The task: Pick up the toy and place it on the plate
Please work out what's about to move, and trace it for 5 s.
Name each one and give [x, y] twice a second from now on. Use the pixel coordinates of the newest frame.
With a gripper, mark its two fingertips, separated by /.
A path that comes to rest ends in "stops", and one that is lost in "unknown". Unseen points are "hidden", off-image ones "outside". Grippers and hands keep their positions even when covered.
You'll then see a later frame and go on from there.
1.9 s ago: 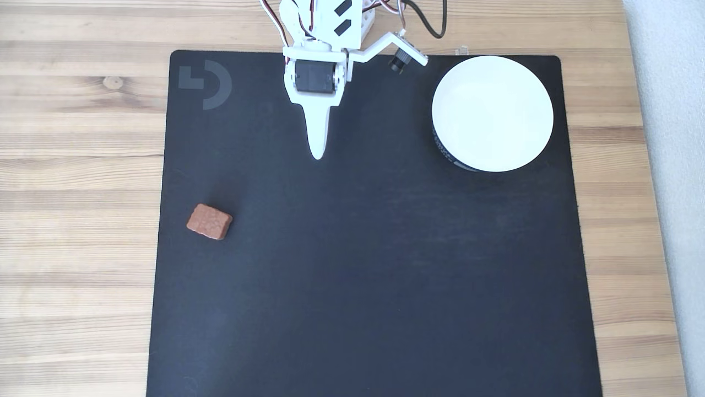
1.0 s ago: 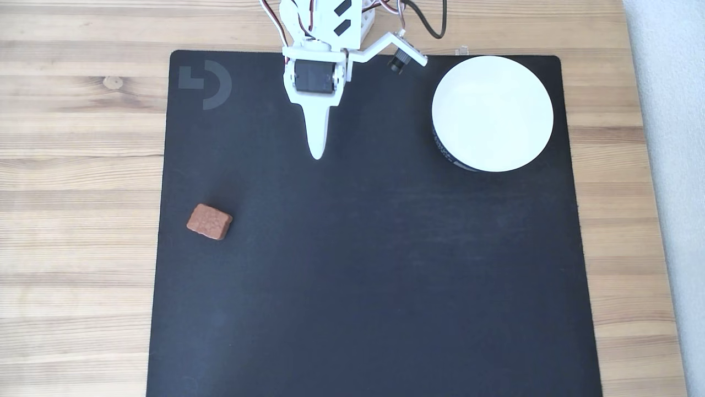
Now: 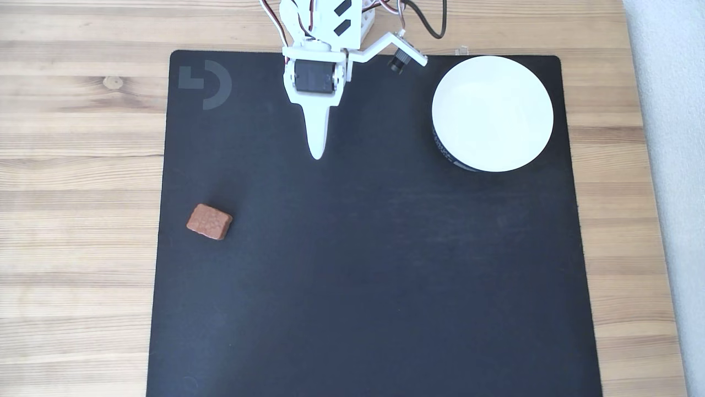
gripper: [316, 158]/[316, 158] [316, 158]/[316, 158] [316, 158]/[316, 158] [316, 158]/[316, 158] [316, 158]/[316, 158] [313, 152]/[313, 152] [291, 187]/[291, 187] [196, 199]/[196, 199] [187, 231]/[187, 231] [201, 230]/[201, 230] [205, 213]/[204, 213]

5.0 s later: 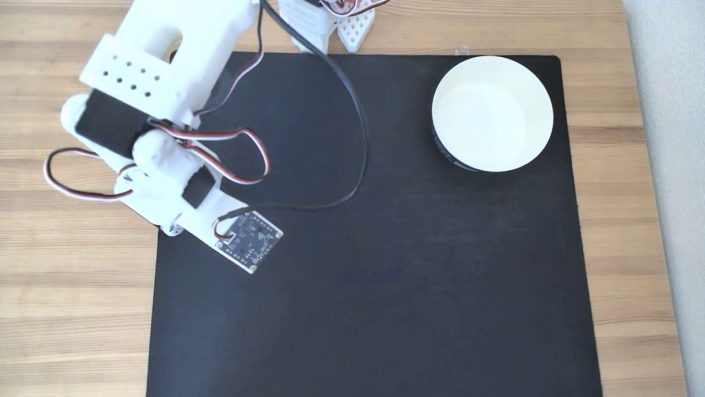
brown toy block: hidden hidden hidden [209, 222] [209, 222] [209, 222] [209, 222] hidden hidden [176, 253] [359, 276]
gripper: [205, 213]/[204, 213] [200, 212]/[197, 214] [204, 217]/[175, 247] [214, 203]/[184, 237] [217, 201]/[188, 234] [235, 197]/[212, 228] [231, 196]/[208, 226] [231, 196]/[208, 226] [221, 208]/[214, 215] [186, 246]/[176, 255] [449, 295]/[443, 306]

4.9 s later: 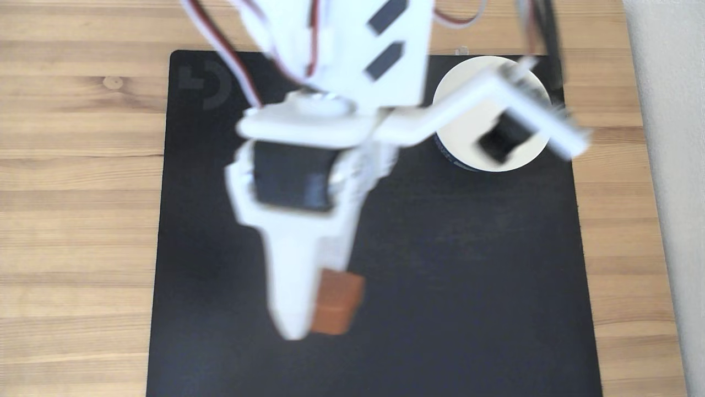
brown toy block: [323, 300] [505, 182] [587, 102] [523, 88] [490, 102] [491, 138] stops
gripper: [328, 301]/[317, 313] [655, 139]/[661, 143] [576, 103]/[580, 107] [532, 81]/[536, 86] [490, 90]/[492, 95] [491, 91]/[495, 103] [478, 111]/[478, 113] [332, 167]/[332, 167] [326, 162]/[326, 162] [321, 158]/[321, 158] [321, 158]/[321, 158]

